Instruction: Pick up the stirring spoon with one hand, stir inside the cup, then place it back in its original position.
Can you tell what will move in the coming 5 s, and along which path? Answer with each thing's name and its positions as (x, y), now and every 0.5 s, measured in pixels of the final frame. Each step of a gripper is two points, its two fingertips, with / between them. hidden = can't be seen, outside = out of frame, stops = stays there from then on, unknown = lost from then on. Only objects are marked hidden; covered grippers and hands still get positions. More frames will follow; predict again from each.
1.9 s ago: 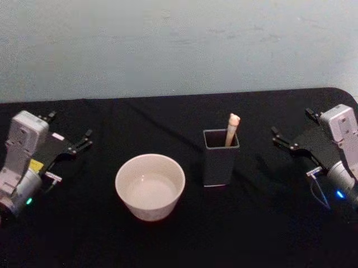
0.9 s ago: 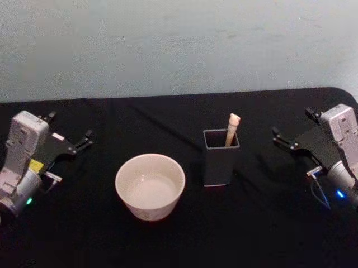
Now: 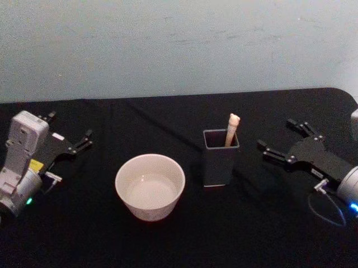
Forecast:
metal spoon with beige handle: (227, 149) (227, 149) (227, 149) (227, 149) (227, 149) (227, 149) (227, 148) (228, 148) (229, 144) (229, 137) (230, 130)
robot's right gripper: (261, 143)/(289, 123) (239, 142)/(265, 123) (228, 133)/(253, 115) (224, 129)/(248, 111) (222, 127)/(247, 110) (222, 127)/(247, 110) (225, 124)/(243, 112) (232, 121)/(238, 116) (233, 121)/(238, 117) (231, 120)/(236, 116) (235, 103)/(241, 100)

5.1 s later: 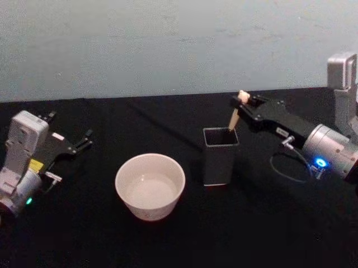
metal spoon with beige handle: (230, 128) (233, 109) (230, 95) (210, 101) (188, 124) (174, 146) (166, 162) (161, 175) (150, 181) (147, 173) (154, 159)
robot's right gripper: (237, 99)/(242, 96) (244, 76)/(250, 73) (247, 58)/(253, 55) (220, 67)/(226, 64) (189, 96)/(194, 92) (173, 117)/(178, 112) (166, 134)/(171, 129) (158, 148)/(162, 142) (142, 160)/(147, 153) (136, 149)/(141, 143) (147, 130)/(152, 124)

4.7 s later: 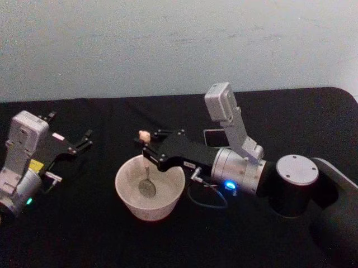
metal spoon with beige handle: (147, 166) (159, 154) (167, 167) (163, 179) (150, 180) (146, 171) (158, 164) (169, 157) (163, 169) (157, 182) (154, 169)
robot's right gripper: (139, 140)/(144, 134) (154, 127)/(159, 122) (169, 139)/(173, 134) (162, 156)/(166, 150) (146, 157)/(150, 151) (141, 142)/(146, 136) (152, 127)/(157, 122) (167, 131)/(172, 126) (168, 147)/(173, 141) (154, 156)/(159, 150) (141, 147)/(145, 140)

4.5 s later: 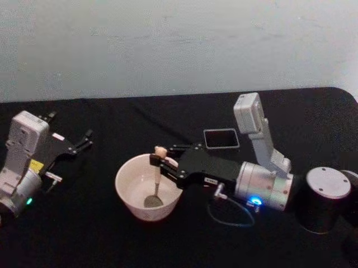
metal spoon with beige handle: (157, 182) (154, 169) (152, 155) (165, 158) (170, 167) (161, 179) (147, 179) (144, 168) (150, 161) (159, 164) (161, 163)
robot's right gripper: (154, 156)/(159, 150) (141, 147)/(145, 140) (148, 130)/(153, 125) (164, 127)/(169, 122) (168, 139)/(173, 134) (162, 155)/(166, 149) (143, 155)/(148, 149) (138, 142)/(143, 136) (148, 133)/(153, 128) (159, 138)/(164, 133) (161, 138)/(166, 132)

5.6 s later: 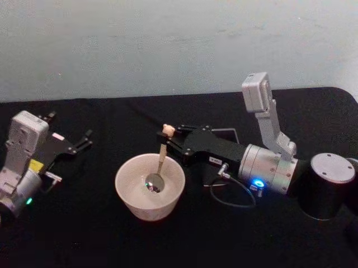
metal spoon with beige handle: (161, 161) (171, 146) (182, 133) (196, 122) (211, 109) (225, 103) (233, 105) (232, 118) (226, 134) (223, 144) (222, 148)
robot's right gripper: (162, 134)/(167, 129) (171, 117)/(176, 112) (187, 105)/(192, 101) (203, 93)/(209, 90) (222, 78)/(228, 75) (238, 73)/(244, 71) (245, 75)/(252, 72) (243, 87)/(250, 84) (233, 107)/(239, 104) (228, 117)/(234, 115) (226, 122)/(232, 119)

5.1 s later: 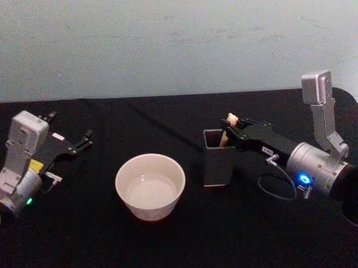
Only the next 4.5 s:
robot's right gripper: (226, 122)/(232, 119) (227, 124)/(233, 122) (228, 125)/(234, 122) (228, 125)/(234, 122) (221, 127)/(239, 118) (218, 128)/(244, 116) (247, 79)/(280, 73) (265, 107)/(299, 101) (263, 116)/(297, 110) (263, 116)/(297, 110)

